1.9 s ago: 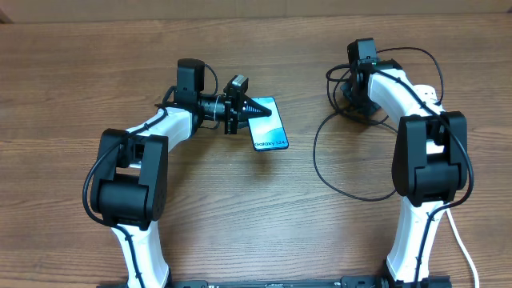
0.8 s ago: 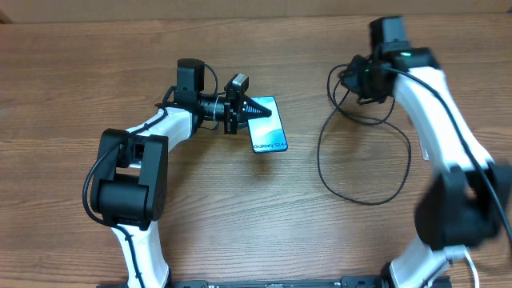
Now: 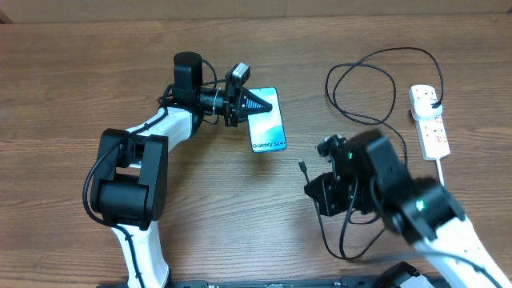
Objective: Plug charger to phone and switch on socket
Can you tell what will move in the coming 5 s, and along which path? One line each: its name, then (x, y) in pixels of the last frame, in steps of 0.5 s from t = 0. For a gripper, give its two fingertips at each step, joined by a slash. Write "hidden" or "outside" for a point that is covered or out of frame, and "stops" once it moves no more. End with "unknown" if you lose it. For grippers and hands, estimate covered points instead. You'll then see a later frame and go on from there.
robot's right gripper: (308, 189)/(308, 189) (282, 187)/(282, 187) (278, 182)/(278, 182) (278, 181)/(278, 181) (278, 181)/(278, 181) (281, 186)/(282, 186) (279, 182)/(279, 182) (275, 182)/(276, 182) (277, 184)/(277, 184) (277, 180)/(277, 180) (278, 179)/(278, 179)

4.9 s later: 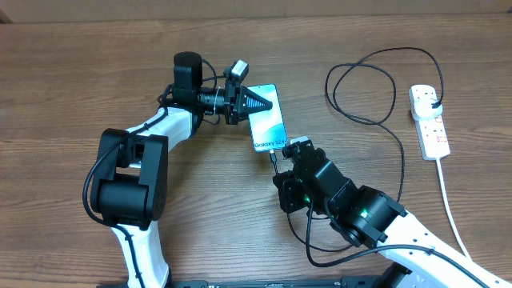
robot's right gripper: (277, 179)/(277, 179) (278, 178)/(278, 178) (274, 176)/(274, 176) (274, 177)/(274, 177) (275, 176)/(275, 176) (273, 176)/(274, 176) (275, 170)/(275, 170) (279, 172)/(279, 172) (274, 170)/(274, 170) stops

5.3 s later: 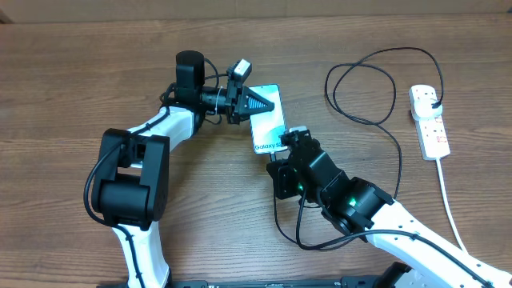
blue-screen Galaxy phone: (268, 118) (268, 118) (267, 117) (267, 117) (265, 116) (268, 115) (279, 114) (279, 127) (279, 138) (281, 146) (282, 150)
black charger cable: (361, 138) (361, 138) (361, 138) (361, 138) (362, 138) (362, 138) (365, 138) (365, 141) (366, 144) stops
robot's left gripper: (274, 107)/(274, 107) (274, 107)/(274, 107) (274, 106)/(274, 106) (274, 106)/(274, 106) (271, 104)/(271, 104) (274, 106)/(274, 106) (296, 96)/(296, 95) (290, 131)/(290, 131) (287, 131)/(287, 130) (288, 138)/(289, 138) (285, 143)/(294, 139)
robot's right gripper: (271, 167)/(277, 166) (266, 174)/(293, 167) (267, 175)/(289, 170) (273, 167)/(274, 166) (270, 163)/(270, 163) (261, 167)/(277, 162) (272, 170)/(311, 157) (320, 167)/(363, 158) (300, 162)/(341, 160) (284, 169)/(323, 166) (281, 168)/(320, 165)

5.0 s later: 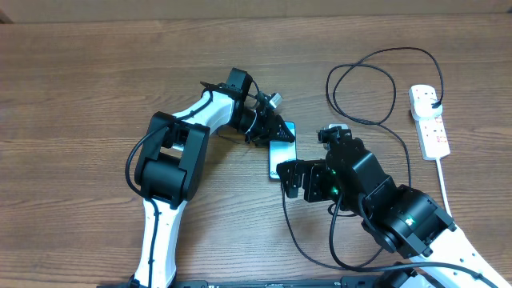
robot's left gripper: (285, 143)/(294, 139) (280, 143)/(292, 136) (278, 143)/(293, 133) (274, 144)/(290, 134) (274, 142)/(291, 136) (270, 143)/(291, 133) (268, 143)/(291, 133) (265, 143)/(290, 134) (258, 144)/(285, 135) (238, 141)/(271, 135) (196, 139)/(234, 138)
robot's right gripper: (281, 168)/(320, 165) (279, 167)/(318, 164) (279, 168)/(317, 165) (278, 167)/(317, 164) (278, 167)/(317, 164) (278, 167)/(317, 164) (278, 166)/(316, 163) (277, 165)/(316, 162) (277, 165)/(316, 162) (277, 164)/(315, 161) (290, 151)/(331, 152)

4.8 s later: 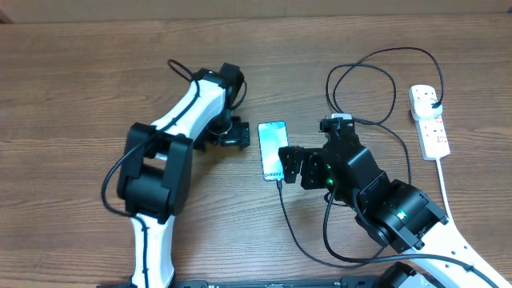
robot's left gripper: (205, 150)/(240, 148) (164, 138)/(214, 137) (93, 208)/(147, 195) (87, 215)/(140, 200) (49, 252)/(97, 222) (41, 277)/(88, 248) outside/(96, 262) outside/(96, 262) outside/(96, 262) outside/(94, 264) outside
robot's right gripper: (283, 151)/(324, 151) (370, 142)/(376, 145) (436, 126)/(436, 126) (484, 92)/(484, 92) (488, 117)/(488, 117) (453, 118)/(453, 118) (440, 118)/(440, 118) (443, 116)/(443, 116) (438, 120)/(438, 120) (432, 123)/(432, 123) (508, 31)/(508, 31)

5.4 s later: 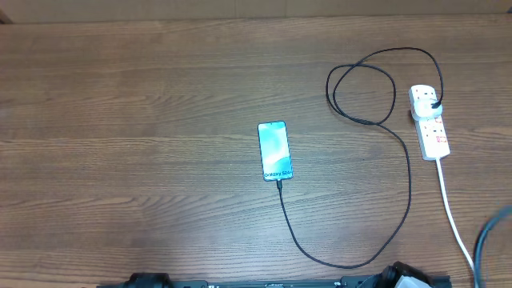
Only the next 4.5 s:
robot's left gripper: outside outside/(78, 278) (76, 209)/(112, 187) (127, 169)/(166, 161) (137, 172)/(177, 168) stops

